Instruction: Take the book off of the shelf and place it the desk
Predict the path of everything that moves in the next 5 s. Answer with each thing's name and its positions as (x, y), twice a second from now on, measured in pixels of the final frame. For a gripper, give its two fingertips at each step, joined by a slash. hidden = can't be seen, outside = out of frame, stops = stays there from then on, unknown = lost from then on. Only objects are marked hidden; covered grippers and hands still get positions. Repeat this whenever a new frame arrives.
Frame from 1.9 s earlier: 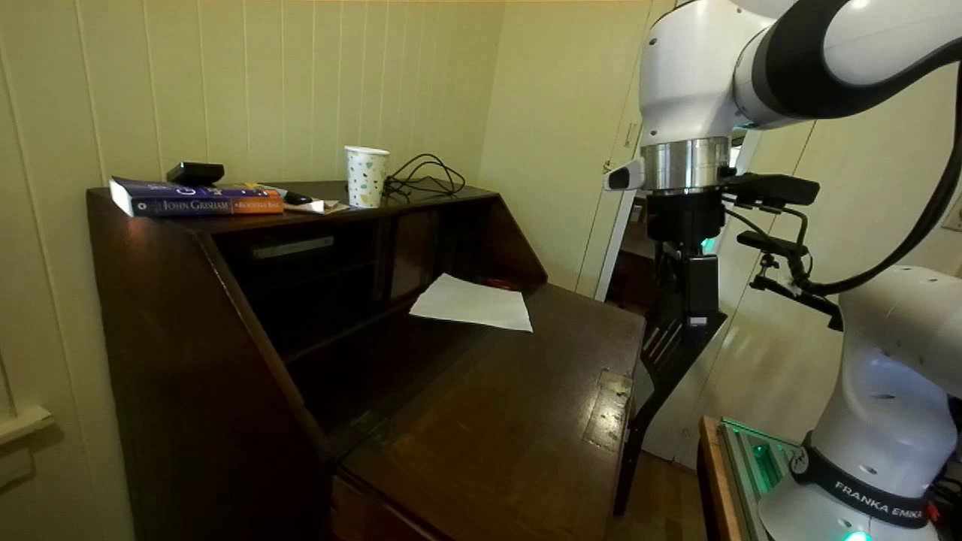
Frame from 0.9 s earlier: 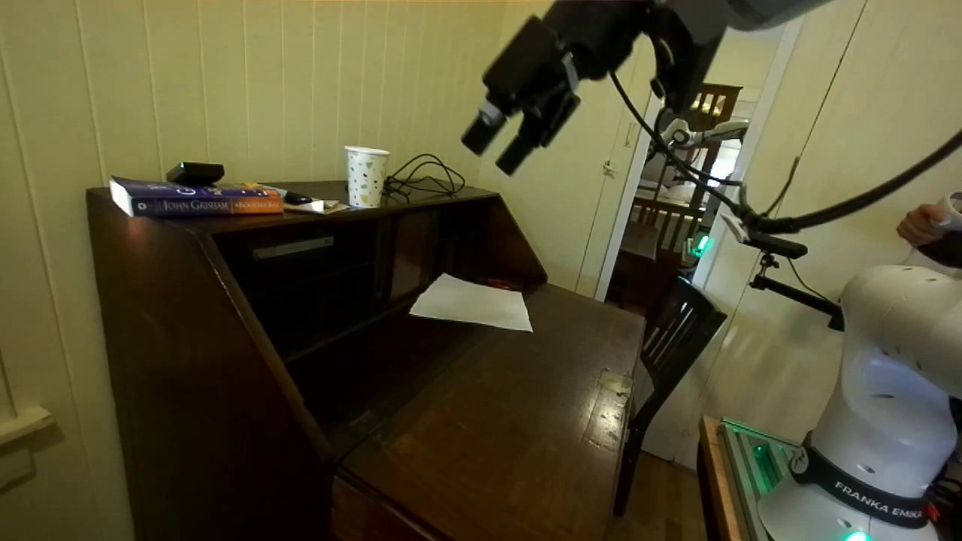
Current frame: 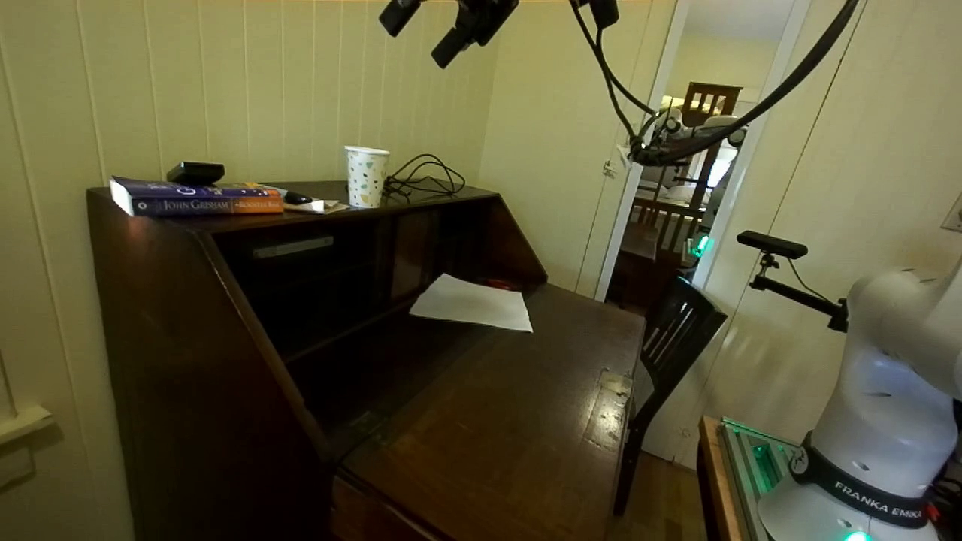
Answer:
gripper: (435, 59)/(388, 28) (413, 11)/outside (358, 81)/(288, 72) (311, 71)/(238, 49) (307, 84)/(238, 68) (276, 121)/(213, 114) (266, 130)/(203, 124) (248, 145)/(185, 140) (241, 161)/(178, 159) (239, 158)/(174, 154) (246, 166)/(182, 164)

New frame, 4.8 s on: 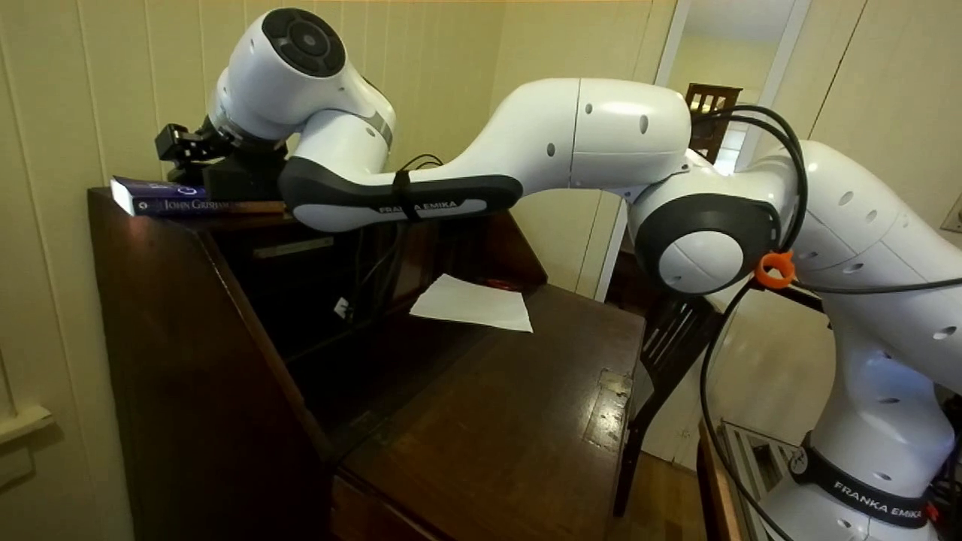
gripper: (245, 163)/(180, 160) (249, 169)/(185, 168) (247, 165)/(183, 162) (232, 166)/(196, 164) (213, 164)/(212, 164) (202, 134)/(193, 133) (230, 147)/(185, 143) (266, 174)/(202, 175) (262, 184)/(199, 185) (247, 172)/(182, 170) (245, 180)/(182, 180)

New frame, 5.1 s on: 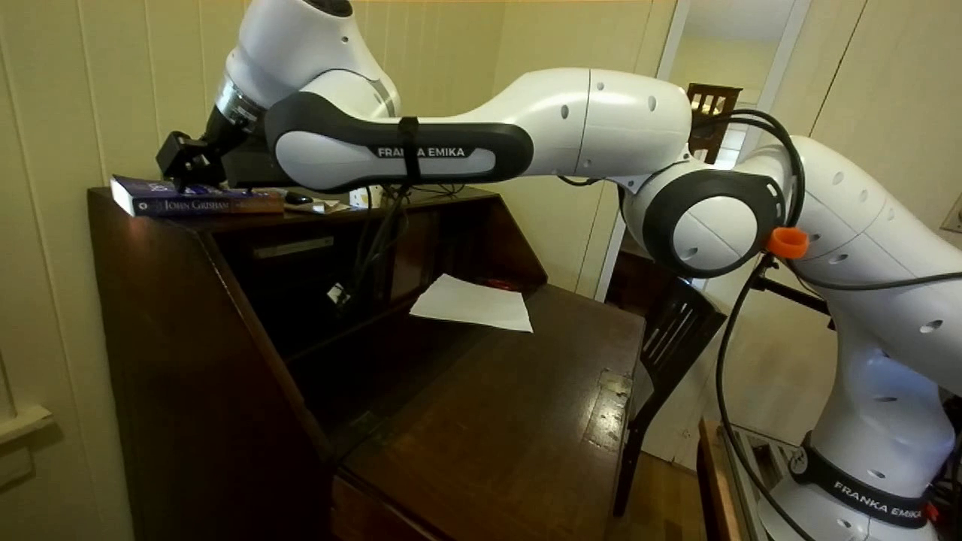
purple paperback book: (197, 197) (217, 201) (236, 206) (248, 209) (242, 208) stops
gripper: (245, 183)/(182, 185) (277, 188)/(220, 196) (319, 192)/(268, 208) (310, 187)/(256, 200) (288, 148)/(227, 156) (276, 147)/(228, 176) (246, 142)/(212, 193) (249, 155)/(219, 208) (228, 180)/(206, 241) (217, 170)/(198, 232) (235, 182)/(218, 245)

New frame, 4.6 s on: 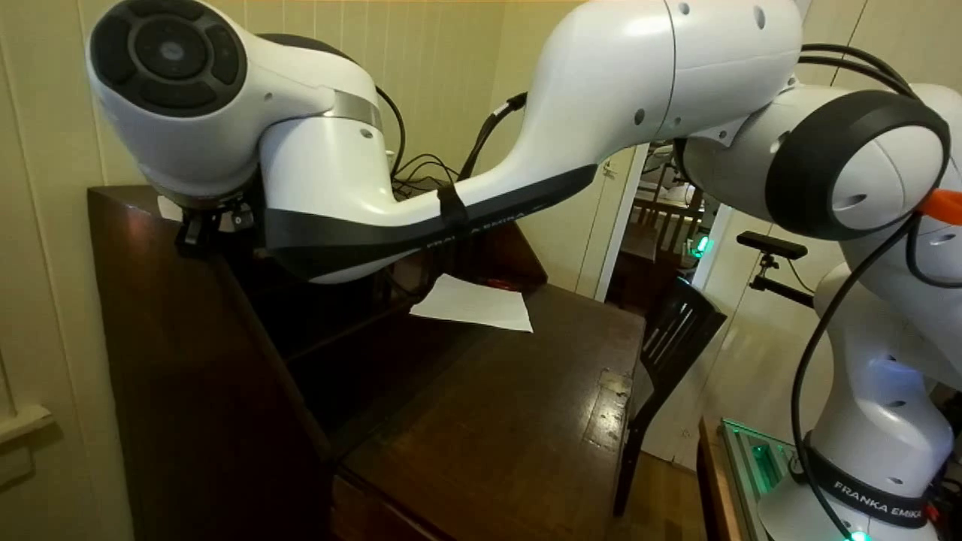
gripper: (221, 172)/(202, 235) (240, 180)/(222, 244) (255, 174)/(235, 237) (279, 167)/(258, 226) (276, 181)/(259, 241) (258, 166)/(249, 229) (252, 176)/(251, 216) (248, 198)/(248, 209) (234, 212)/(235, 213) (225, 146)/(215, 177) (279, 141)/(244, 179)

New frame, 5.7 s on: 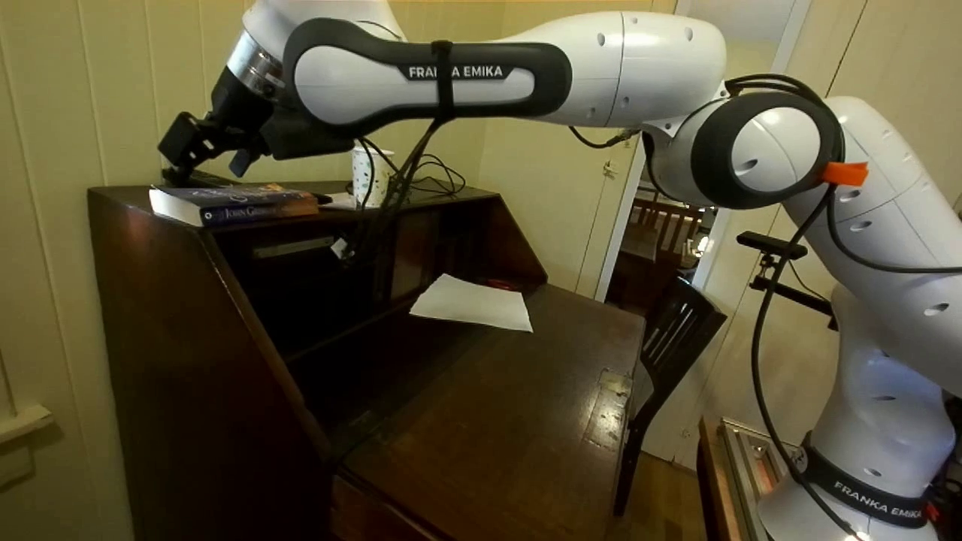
purple paperback book: (231, 204) (231, 204) (231, 204) (243, 205) (258, 207) stops
gripper: (235, 171)/(180, 180) (226, 157)/(165, 151) (248, 171)/(188, 165) (274, 195)/(217, 196) (290, 195)/(235, 199) (277, 169)/(222, 178) (297, 112)/(261, 134) (344, 108)/(335, 143) (382, 136)/(386, 179) (371, 137)/(377, 181) (356, 148)/(372, 200)

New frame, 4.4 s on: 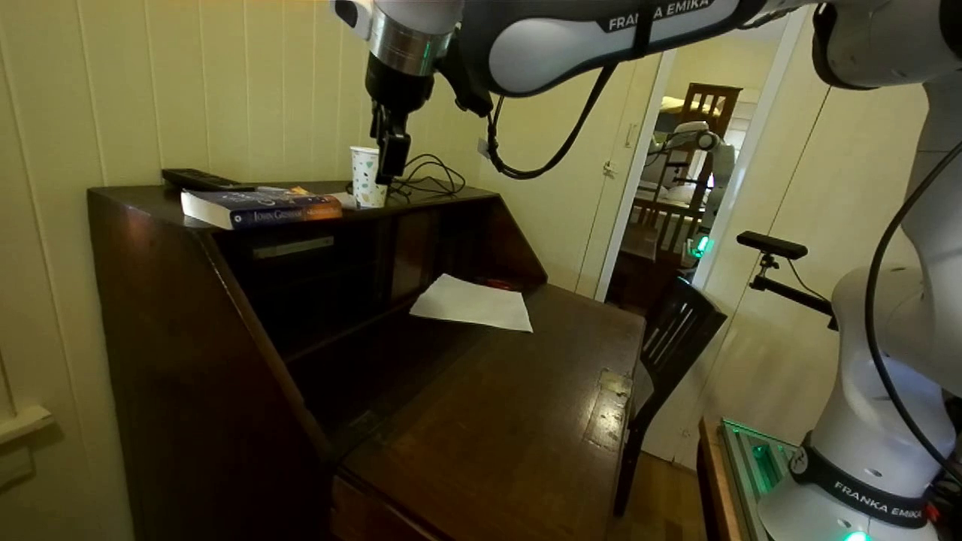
gripper: (377, 135)/(382, 179) (355, 147)/(369, 198) (344, 137)/(363, 195) (355, 178)/(364, 235) (354, 192)/(358, 249) (338, 178)/(339, 236) (327, 179)/(328, 237) (300, 173)/(300, 232) (282, 176)/(283, 229) (276, 194)/(277, 222) (278, 199)/(279, 218)

